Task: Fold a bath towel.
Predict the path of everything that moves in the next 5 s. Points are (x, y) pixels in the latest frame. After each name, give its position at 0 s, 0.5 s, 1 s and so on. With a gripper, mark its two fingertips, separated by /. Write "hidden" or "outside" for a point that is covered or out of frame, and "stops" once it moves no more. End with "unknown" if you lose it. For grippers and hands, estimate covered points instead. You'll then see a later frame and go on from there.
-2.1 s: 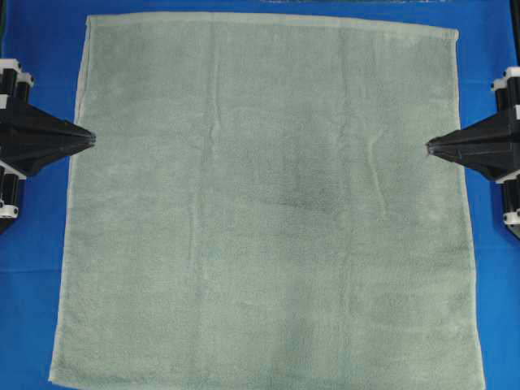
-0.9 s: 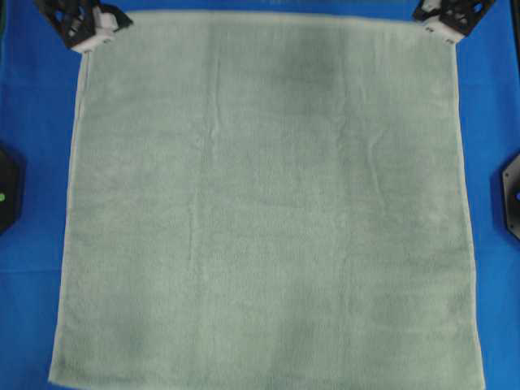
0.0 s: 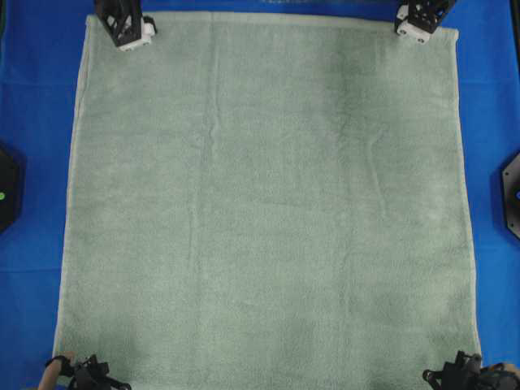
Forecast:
pale green bath towel: (267, 206) (267, 206) (267, 206) (268, 207) (266, 238) (264, 273) (261, 290) stops
robot's left gripper: outside/(158, 37) (152, 1)/(160, 38) (161, 29)/(162, 37) (137, 2)/(139, 11) (124, 128)/(125, 136) (99, 297)/(99, 306) (105, 369)/(104, 379) (115, 380)/outside (129, 332)/(113, 385) (120, 190)/(120, 239) (121, 171)/(124, 215)
robot's right gripper: (395, 36)/(406, 3) (404, 41)/(409, 25) (402, 58)/(406, 45) (408, 26)/(413, 10) (403, 160)/(405, 144) (410, 330)/(411, 312) outside/(424, 387) outside outside/(417, 343) (429, 245)/(451, 202) (429, 227)/(451, 190)

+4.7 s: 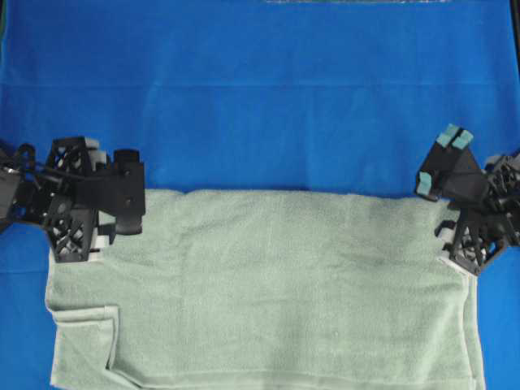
pale green bath towel: (261, 292) (261, 292) (260, 291) (257, 259) (266, 208) (284, 170) (317, 180) (355, 221) (270, 214) (247, 191) (245, 191)
robot's left gripper: (118, 181)/(118, 228) (123, 171)/(127, 213) (124, 200)/(125, 209) (92, 176)/(94, 186) (64, 186)/(65, 199) (106, 290)/(106, 305) (151, 321)/(152, 337) (182, 362)/(182, 379) (104, 236)/(108, 247) (75, 192)/(80, 201) (54, 156)/(80, 199)
robot's right gripper: (431, 234)/(453, 193) (426, 228)/(447, 192) (428, 223)/(442, 199) (428, 191)/(442, 169) (443, 124)/(463, 99) outside (458, 2)/outside (497, 67)/outside (400, 38)/(420, 19) (349, 16)/outside (365, 27)/outside

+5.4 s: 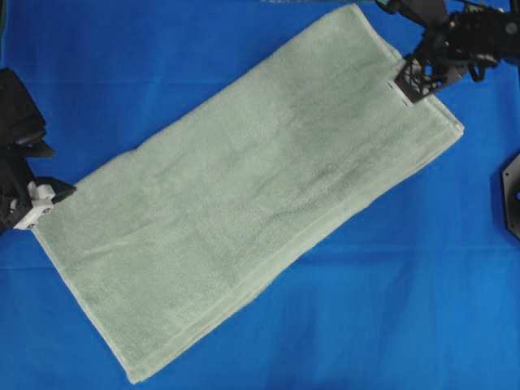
pale green bath towel: (245, 191) (245, 191) (245, 191) (246, 191) (236, 198) (198, 219) (188, 224) stops
robot's left gripper: (52, 150)/(76, 194) (52, 150)/(77, 194) (53, 151)/(78, 195) (53, 151)/(78, 194) (53, 151)/(78, 195) (54, 151)/(78, 195) (54, 150)/(77, 195) (58, 151)/(79, 198) (86, 186)/(80, 244) (89, 288)/(48, 333) (129, 313)/(89, 348)
robot's right gripper: (400, 76)/(437, 43) (389, 87)/(422, 58) (389, 92)/(420, 66) (399, 94)/(416, 81) (394, 86)/(412, 71) (242, 187)/(254, 165) (214, 205)/(226, 184) (202, 214)/(228, 170) (262, 172)/(291, 127) (285, 147)/(316, 104) (287, 145)/(318, 102)

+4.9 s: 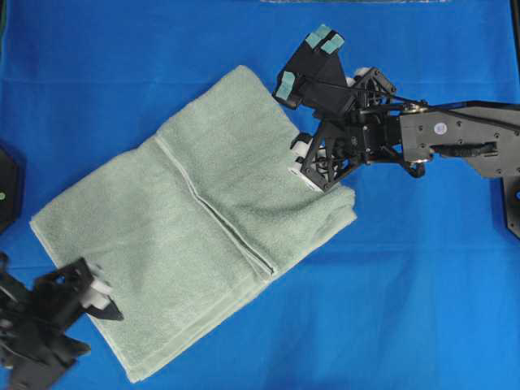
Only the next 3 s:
pale green bath towel: (190, 223) (190, 223) (192, 218) (214, 202) (241, 182) (253, 176) (253, 178)
robot's left gripper: (122, 313)/(81, 351) (127, 306)/(104, 327) (121, 295)/(114, 301) (141, 231)/(132, 236) (310, 157)/(300, 159) (326, 159)/(314, 167) (330, 119)/(300, 169)
robot's right gripper: (288, 146)/(318, 103) (288, 145)/(319, 101) (289, 157)/(318, 112) (322, 162)/(350, 118) (365, 166)/(394, 122) (370, 163)/(398, 117) (364, 159)/(392, 113)

